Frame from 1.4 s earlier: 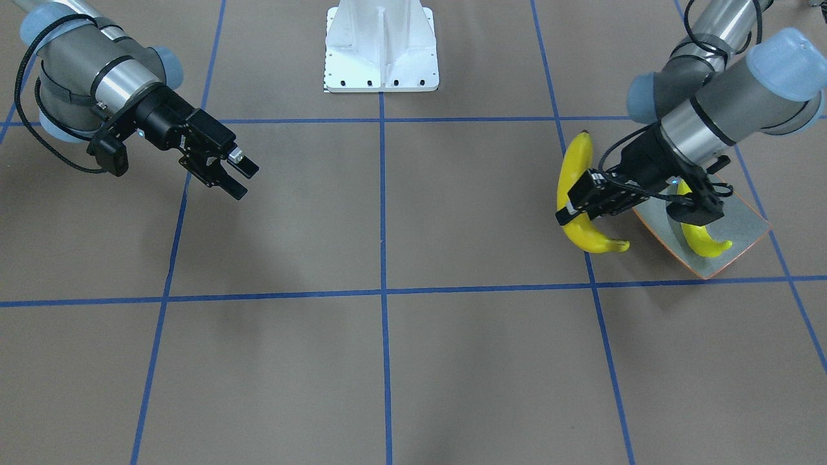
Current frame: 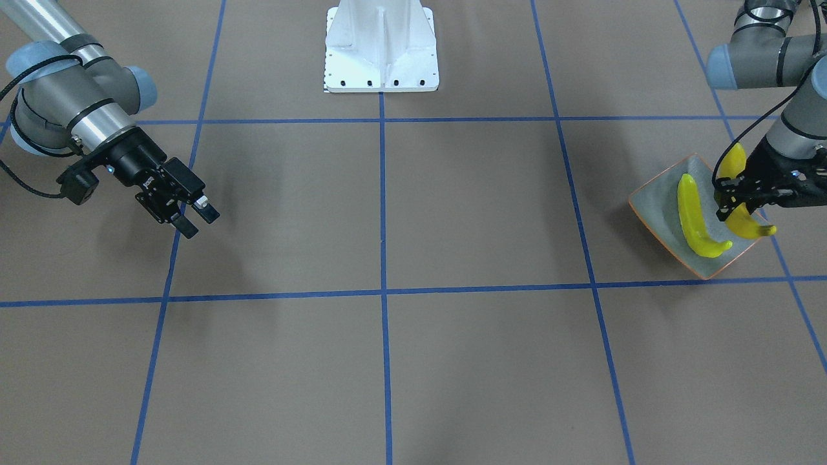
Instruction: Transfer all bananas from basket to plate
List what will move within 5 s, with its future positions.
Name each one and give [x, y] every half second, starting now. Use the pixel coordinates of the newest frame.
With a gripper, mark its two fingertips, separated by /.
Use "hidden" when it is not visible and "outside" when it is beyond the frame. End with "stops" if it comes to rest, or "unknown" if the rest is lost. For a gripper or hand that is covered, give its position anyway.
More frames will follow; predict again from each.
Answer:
yellow banana: [739, 195] [736, 206] [731, 214] [722, 217] [711, 218] stops
robot's left gripper: [739, 216]/[719, 217] [737, 229]/[717, 230] [734, 234]/[714, 235] [728, 237]/[708, 238] [738, 236]/[700, 237] [736, 230]/[690, 228] [729, 208]/[681, 205] [721, 200]/[672, 195] stops
robot's right gripper: [212, 220]/[192, 234] [213, 219]/[192, 234] [212, 218]/[192, 233] [211, 218]/[192, 233] [207, 219]/[187, 234] [171, 221]/[152, 236] [77, 222]/[64, 234] outside outside outside outside

